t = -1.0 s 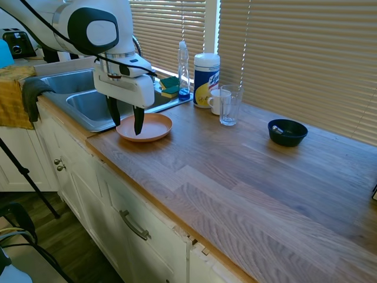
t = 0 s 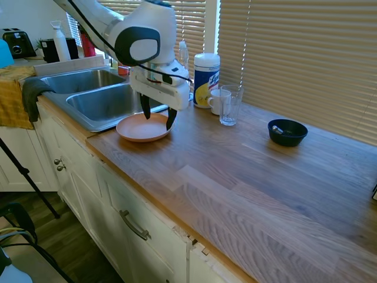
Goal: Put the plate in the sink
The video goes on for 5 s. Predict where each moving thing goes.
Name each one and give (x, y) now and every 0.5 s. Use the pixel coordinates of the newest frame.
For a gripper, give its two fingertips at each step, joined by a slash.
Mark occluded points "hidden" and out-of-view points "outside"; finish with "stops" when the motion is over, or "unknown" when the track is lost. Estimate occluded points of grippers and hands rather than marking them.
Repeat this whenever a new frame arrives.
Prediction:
orange plate: (144, 127) (144, 127) (144, 127) (141, 126) (135, 124) (134, 122) (134, 121) (129, 108) (115, 89) (103, 86) hidden
gripper: (167, 127)/(148, 118) (176, 132)/(157, 123) (171, 133)/(151, 123) (167, 133)/(151, 125) (161, 132)/(153, 127) (158, 130)/(157, 129) (159, 128)/(159, 128) (153, 109)/(153, 109) (139, 91)/(139, 91) (124, 83)/(124, 83) (124, 101)/(124, 101)

